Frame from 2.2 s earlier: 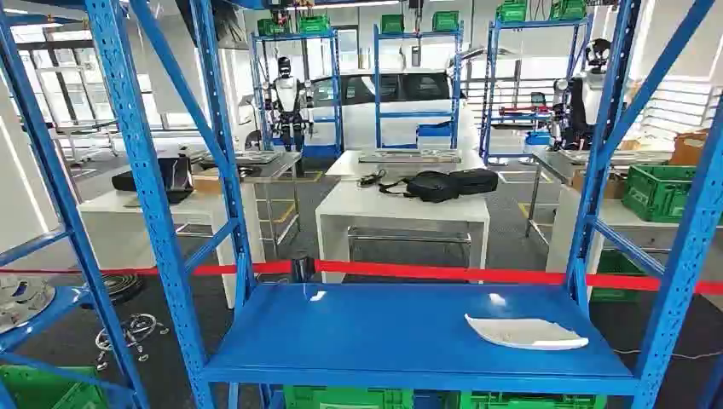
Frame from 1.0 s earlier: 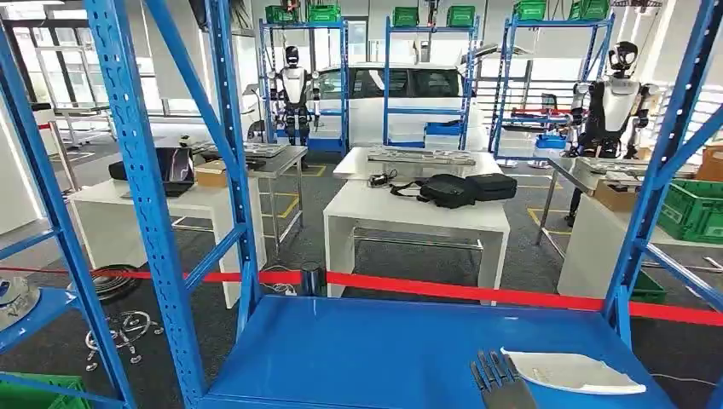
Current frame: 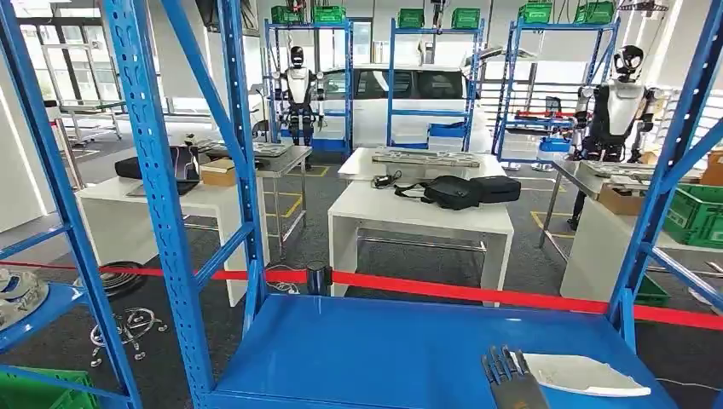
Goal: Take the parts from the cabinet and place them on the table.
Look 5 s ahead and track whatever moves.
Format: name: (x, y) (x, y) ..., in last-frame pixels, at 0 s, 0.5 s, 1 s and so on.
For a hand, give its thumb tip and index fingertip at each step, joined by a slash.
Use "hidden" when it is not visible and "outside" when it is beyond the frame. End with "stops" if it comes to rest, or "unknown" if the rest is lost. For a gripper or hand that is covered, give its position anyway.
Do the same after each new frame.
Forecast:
right robot hand: (463, 407)/(485, 357) (473, 407)/(499, 360) (474, 406)/(504, 342) (438, 402)/(465, 336) (432, 407)/(456, 345) (429, 407)/(452, 383) (416, 407)/(437, 382) (430, 407)/(453, 375) (445, 407)/(468, 368) (460, 407)/(483, 360) outside

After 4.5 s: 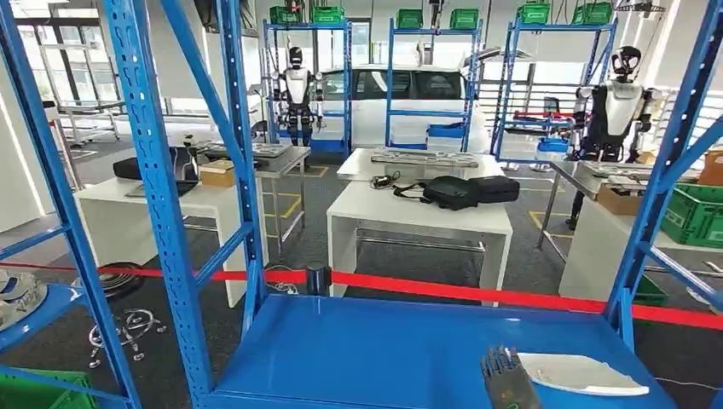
white curved plastic part: (576, 374) (576, 374) (576, 374) (576, 374) (576, 374) (580, 377) (583, 387) (587, 398) (593, 405) stops
right robot hand: (460, 407)/(483, 360) outside outside outside (623, 407)/(644, 396) (624, 407)/(650, 387) (625, 407)/(650, 393) (628, 407)/(653, 396) (631, 407)/(657, 396) (635, 407)/(662, 402) outside

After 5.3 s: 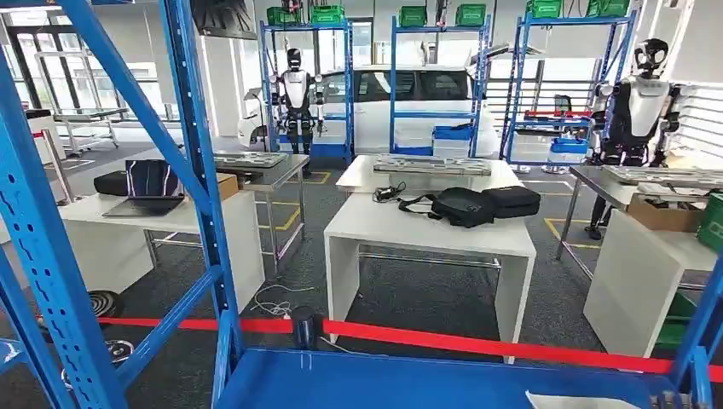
white curved plastic part: (592, 406) (590, 406) (588, 405) (587, 405) (587, 405) (582, 405) (565, 407) (580, 406) (548, 407) (555, 404) (594, 392)
right robot hand: (629, 407)/(654, 397) (619, 407)/(638, 402) outside outside outside outside outside outside outside outside outside

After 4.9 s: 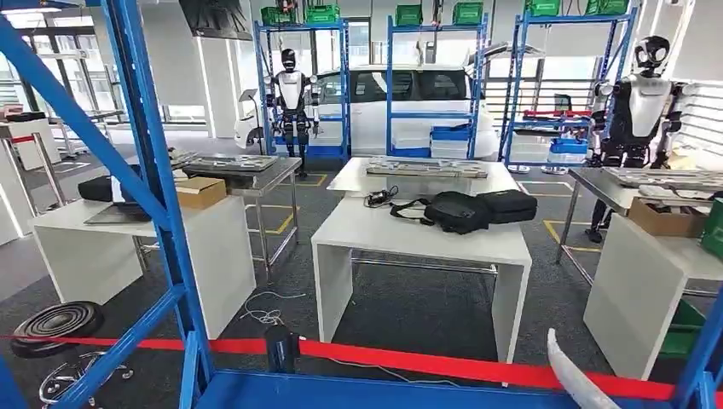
white curved plastic part: (590, 391) (610, 398) (619, 400) (667, 401) hidden hidden hidden hidden hidden hidden hidden

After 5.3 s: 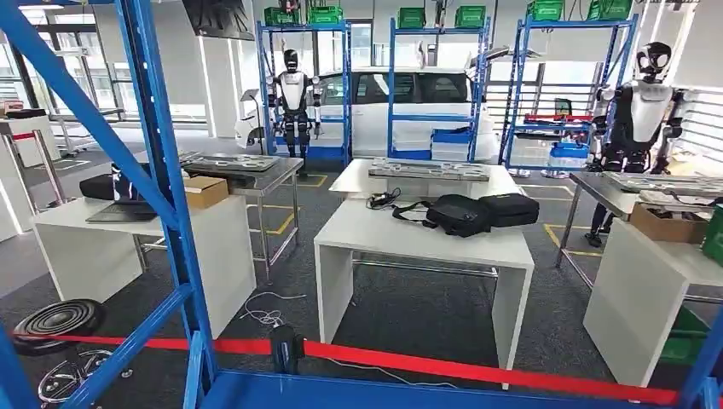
white curved plastic part: hidden hidden (712, 384) (714, 366) (715, 351) (715, 352) (715, 354) (716, 357) (718, 364) stops
right robot hand: outside outside (595, 385)/(676, 370) (599, 372)/(678, 351) (601, 361)/(680, 337) (601, 364)/(680, 339) (600, 365)/(679, 342) (603, 369)/(682, 345) (606, 377)/(687, 354) (609, 382)/(693, 361) (608, 377)/(693, 357)

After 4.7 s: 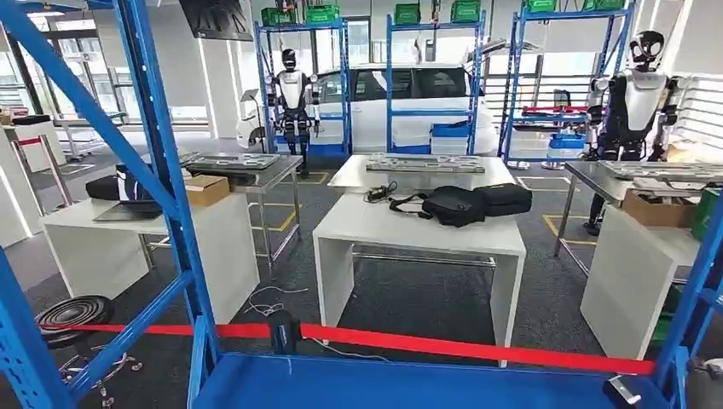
white curved plastic part: (719, 368) (716, 359) (714, 356) (713, 355) (714, 360) (715, 367) hidden hidden (717, 397) (717, 397) (716, 388)
right robot hand: (611, 383)/(696, 364) (607, 373)/(690, 353) (602, 373)/(685, 350) (601, 373)/(682, 350) (605, 379)/(684, 355) (623, 389)/(702, 370) (632, 394)/(709, 386) (620, 397)/(698, 392) (612, 402)/(693, 389) (615, 400)/(691, 390) (615, 390)/(690, 380)

